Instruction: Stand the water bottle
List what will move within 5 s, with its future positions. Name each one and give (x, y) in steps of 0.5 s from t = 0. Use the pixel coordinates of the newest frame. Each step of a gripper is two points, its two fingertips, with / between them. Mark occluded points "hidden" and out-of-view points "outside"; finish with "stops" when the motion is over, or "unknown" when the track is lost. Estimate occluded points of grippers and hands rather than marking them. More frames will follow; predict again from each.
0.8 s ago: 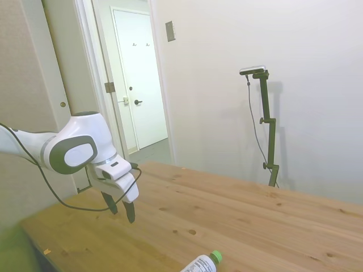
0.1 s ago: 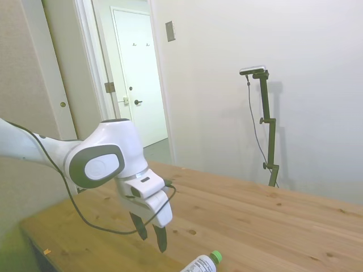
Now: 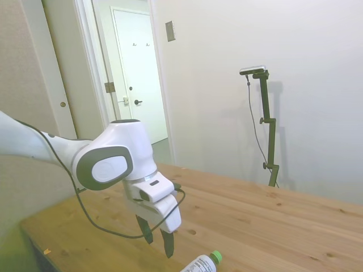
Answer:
water bottle with green cap: (197, 270) (197, 270) (197, 270) (197, 270) (197, 270) (197, 270) (196, 270) (189, 268) (183, 262) (186, 235) (191, 205)
gripper: (169, 252)/(151, 241) (194, 249)/(174, 237) (213, 257)/(194, 244) (221, 265)/(203, 251) (225, 262)/(207, 250) (223, 266)/(206, 253) (223, 266)/(206, 254) (218, 263)/(209, 257) (213, 253)/(208, 249) (205, 208)/(202, 205) (205, 175)/(203, 173)

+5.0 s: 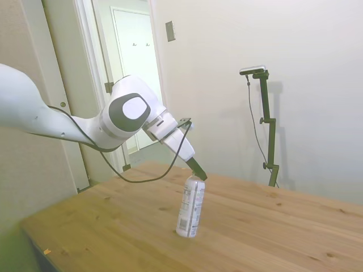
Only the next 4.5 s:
water bottle with green cap: (191, 205) (207, 180) (210, 171) (212, 166) (211, 166) (208, 167) (206, 168) stops
gripper: (205, 175)/(203, 173) (215, 156)/(214, 155) (214, 148)/(213, 147) (213, 146)/(213, 144) (210, 146)/(209, 145) (206, 147)/(205, 146) (206, 150)/(205, 149) (207, 150)/(206, 149) (208, 149)/(205, 145) (199, 147)/(195, 144)

